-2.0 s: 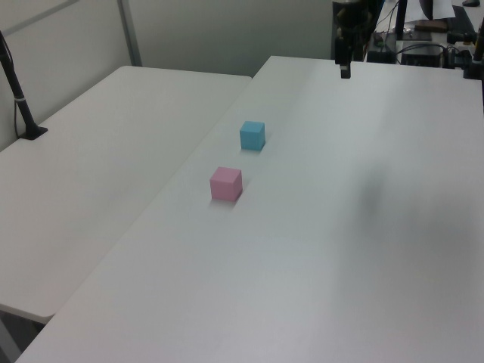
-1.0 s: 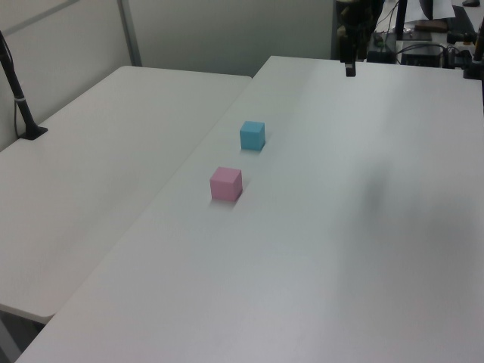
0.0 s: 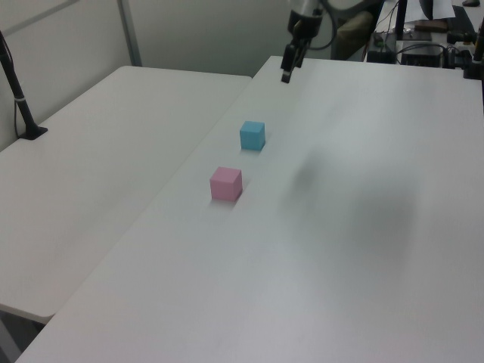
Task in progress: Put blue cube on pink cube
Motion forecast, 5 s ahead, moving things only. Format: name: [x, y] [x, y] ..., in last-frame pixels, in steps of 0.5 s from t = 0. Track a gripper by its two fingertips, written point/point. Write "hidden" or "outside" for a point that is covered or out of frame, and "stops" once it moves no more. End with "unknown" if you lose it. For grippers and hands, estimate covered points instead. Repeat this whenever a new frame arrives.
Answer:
blue cube: [253, 135] [253, 135] [253, 135] [253, 135] [253, 132] [253, 133] [252, 135] [252, 135] [251, 134] [240, 107] [236, 102]
gripper: [296, 69]/[285, 83] [271, 88]/[259, 102] [259, 120]/[248, 136] [259, 124]/[247, 140] [261, 121]/[249, 138] [261, 121]/[249, 138] [261, 120]/[249, 136] [262, 120]/[250, 137] [258, 131]/[249, 144] [245, 104]/[236, 115] [241, 99]/[233, 109]

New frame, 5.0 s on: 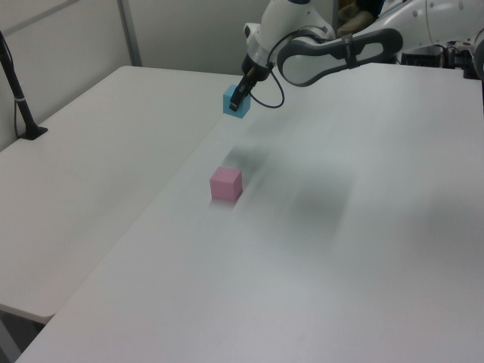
blue cube: [237, 101] [221, 121] [213, 141] [217, 155] [223, 161] [224, 162] [227, 157] [227, 155] [230, 162] stops
gripper: [242, 99]/[233, 109] [225, 117]/[214, 128] [215, 136]/[204, 148] [223, 152]/[212, 164] [229, 157]/[218, 171] [230, 158]/[218, 171] [234, 154]/[223, 166] [234, 152]/[223, 164] [237, 149]/[222, 166] [236, 146]/[220, 164] [283, 86]/[266, 100]

